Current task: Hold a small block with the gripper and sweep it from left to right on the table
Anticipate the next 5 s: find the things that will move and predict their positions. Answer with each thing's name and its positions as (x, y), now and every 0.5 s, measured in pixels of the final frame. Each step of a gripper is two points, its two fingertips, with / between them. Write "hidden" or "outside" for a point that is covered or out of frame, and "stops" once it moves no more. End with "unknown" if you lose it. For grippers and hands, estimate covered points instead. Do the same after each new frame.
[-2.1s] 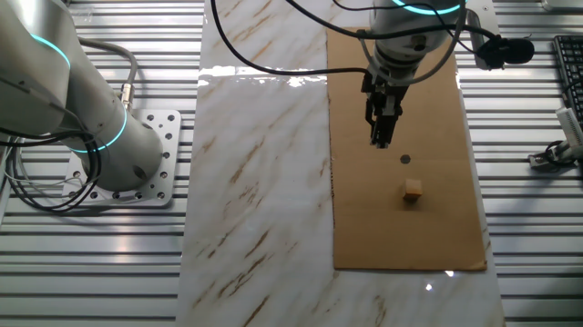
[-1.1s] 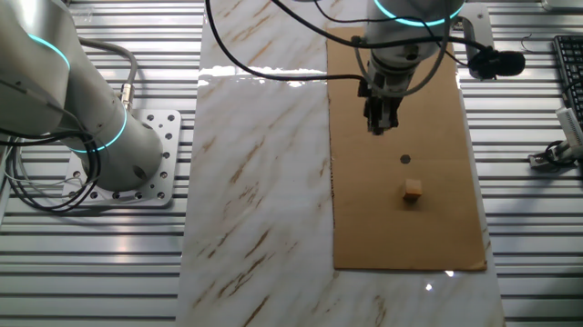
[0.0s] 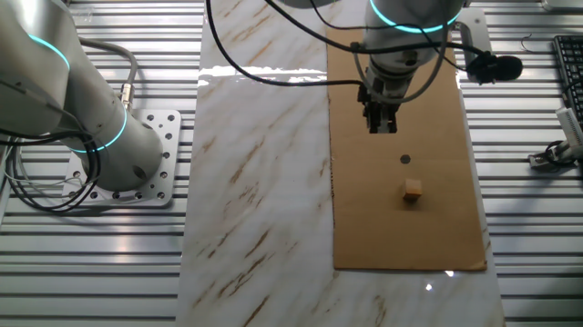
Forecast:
gripper: (373, 125)/(373, 125) (373, 132)/(373, 132) (372, 140)/(372, 140) (371, 145)/(371, 145) (367, 148)/(367, 148) (363, 153)/(363, 153) (355, 162)/(355, 162) (361, 165)/(361, 165) (369, 167)/(369, 167) (386, 166)/(386, 166) (383, 166)/(383, 166)

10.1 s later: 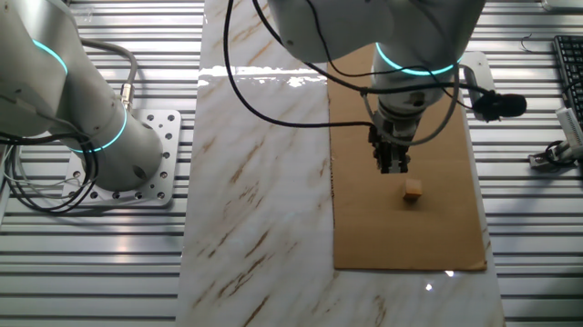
gripper: (383, 167)/(383, 167) (383, 167)/(383, 167) (383, 167)/(383, 167) (385, 173)/(385, 173) (392, 183)/(392, 183) (405, 188)/(405, 188) (415, 188)/(415, 188) (424, 187)/(424, 187) (424, 187)/(424, 187) (420, 185)/(422, 195) (418, 183)/(422, 197)

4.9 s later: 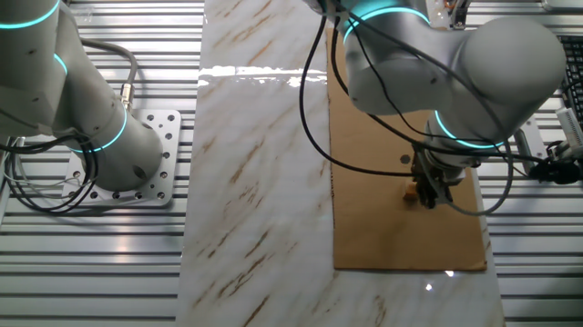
small wooden block: (413, 189) (413, 189) (413, 189) (413, 189) (413, 189) (413, 190) (414, 192) (414, 191) (412, 185) (410, 176) (409, 170)
gripper: (418, 184)/(421, 197) (417, 180)/(422, 202) (413, 175)/(422, 212) (413, 177)/(420, 209) (413, 180)/(419, 207) (413, 182)/(418, 204) (414, 186)/(417, 198) (415, 185)/(416, 197) (415, 178)/(416, 190) (412, 170)/(413, 182) (412, 163)/(412, 175)

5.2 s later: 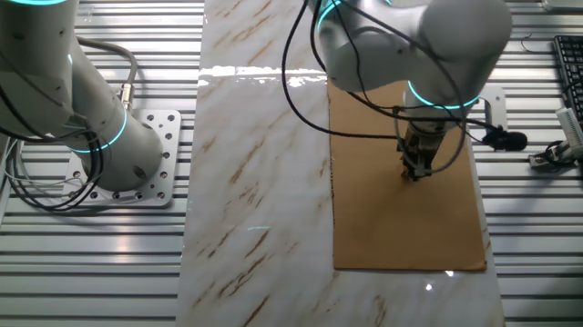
gripper: (412, 162)/(412, 174) (416, 157)/(415, 169) (414, 155)/(413, 167) (413, 155)/(412, 166) (413, 154)/(412, 166) (413, 153)/(412, 169) (414, 147)/(413, 173) (416, 142)/(415, 168) (417, 137)/(416, 163) (417, 135)/(417, 160) (415, 140)/(415, 149)

